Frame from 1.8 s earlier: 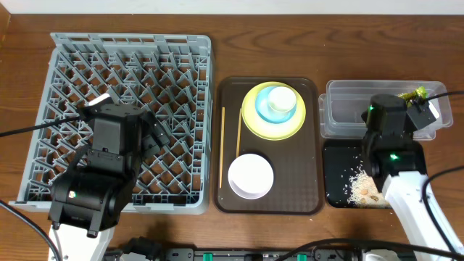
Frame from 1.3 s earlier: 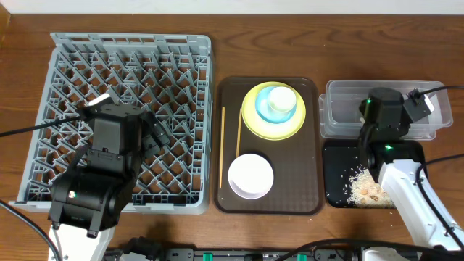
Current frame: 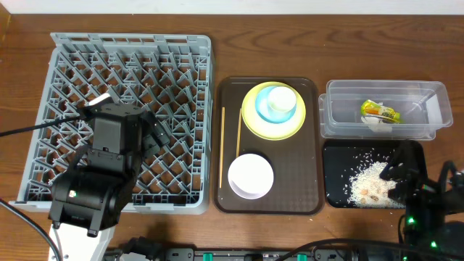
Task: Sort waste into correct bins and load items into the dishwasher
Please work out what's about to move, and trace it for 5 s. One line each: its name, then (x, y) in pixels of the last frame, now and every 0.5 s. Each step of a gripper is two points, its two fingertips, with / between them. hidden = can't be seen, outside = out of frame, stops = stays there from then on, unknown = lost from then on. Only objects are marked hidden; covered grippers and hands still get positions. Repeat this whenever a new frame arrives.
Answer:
robot's left gripper: (114, 141)/(151, 120) (114, 141)/(151, 120) (155, 146)/(179, 135) (230, 173)/(248, 174) (258, 177)/(277, 181) (263, 183)/(280, 190) (260, 181)/(273, 186) (262, 188)/(272, 193) (260, 187)/(270, 192) (256, 188)/(269, 194) (260, 190)/(262, 190)
robot's right gripper: (404, 142)/(444, 162) (379, 184)/(420, 204) stops

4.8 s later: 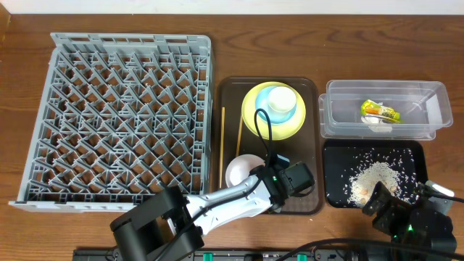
pinkish white bowl: (248, 176) (253, 167) (252, 143) (220, 73) (189, 54) (174, 65) (160, 76) (165, 86) stops
robot's left gripper: (259, 190)/(265, 192) (265, 186)/(266, 187) (276, 154)/(278, 154) (232, 71)/(233, 71) (189, 44)/(189, 44) (167, 58)/(166, 57) (144, 62)/(141, 55) (133, 64)/(129, 56) (130, 55)/(127, 49) (163, 34)/(161, 33) (240, 59)/(239, 58)

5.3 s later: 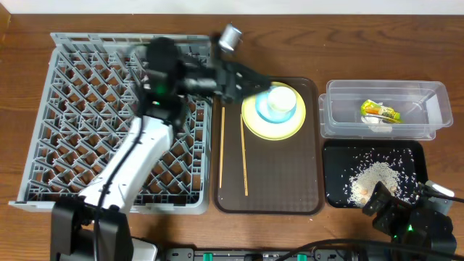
wooden chopstick: (244, 154) (244, 154) (244, 154) (244, 154) (244, 154) (244, 154) (244, 154) (244, 154) (244, 155) (241, 151) (221, 134)
robot's left gripper: (273, 88)/(275, 84) (274, 169)/(296, 175) (268, 168)/(284, 176) (249, 160)/(263, 165) (240, 154)/(255, 157) (239, 157)/(254, 160) (240, 156)/(255, 158) (238, 154)/(253, 155) (239, 155)/(249, 155) (243, 155)/(244, 155) (216, 127)/(218, 127)

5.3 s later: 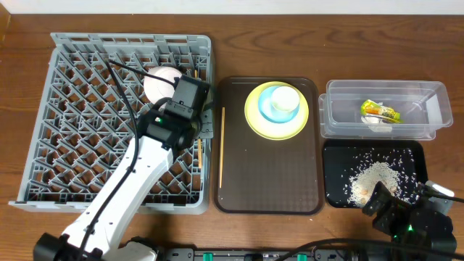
wooden chopstick: (198, 119) (196, 124) (194, 130) (193, 136) stops
robot's left gripper: (197, 120)/(198, 120) (195, 124)/(197, 124) (193, 124)/(196, 124) (191, 126)/(198, 127) (197, 126)/(227, 130) (229, 141)/(235, 142) (228, 147)/(230, 147) (223, 154)/(224, 154) (223, 153)/(224, 153) (220, 158)/(221, 158) (217, 162)/(218, 162)

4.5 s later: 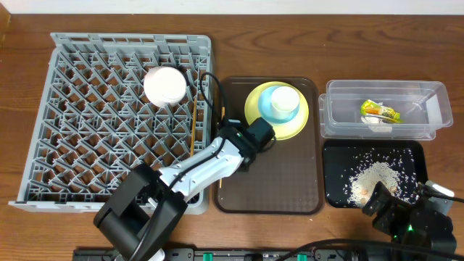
wooden chopstick: (222, 147) (227, 146) (248, 143) (251, 142) (252, 142) (252, 142) (246, 143) (246, 143) (246, 143) (246, 144) (234, 144)
robot's left gripper: (220, 158)/(221, 158) (217, 162)/(218, 162) (218, 165)/(219, 165) (231, 153)/(248, 152) (244, 147)/(261, 145) (244, 148)/(259, 147) (237, 153)/(247, 152) (241, 147)/(251, 146) (241, 143)/(251, 143) (244, 145)/(245, 145) (232, 143)/(234, 143)

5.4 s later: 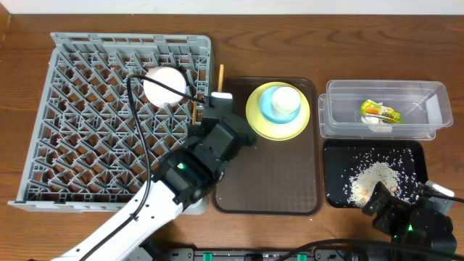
wooden chopstick: (218, 117) (196, 128) (200, 142) stops
yellow plate: (278, 111) (278, 111) (278, 111) (278, 111) (278, 111) (278, 111) (278, 111) (278, 111) (276, 113) (270, 121) (269, 124)
light blue bowl: (280, 105) (280, 105) (280, 105) (280, 105) (280, 105) (280, 105) (280, 105) (280, 105) (279, 107) (273, 115) (271, 117)
small white cup: (286, 102) (286, 102) (286, 102) (286, 102) (286, 102) (286, 102) (286, 102) (286, 102) (284, 103) (278, 110) (277, 113)
robot's left gripper: (213, 119)/(215, 119) (191, 127)/(193, 127) (192, 132)/(198, 133) (197, 130)/(208, 130) (243, 127)/(245, 127) (263, 131)/(265, 131) (261, 131)/(263, 131) (262, 126)/(263, 126) (261, 128)/(263, 128) (252, 146)/(253, 146) (268, 125)/(285, 129)

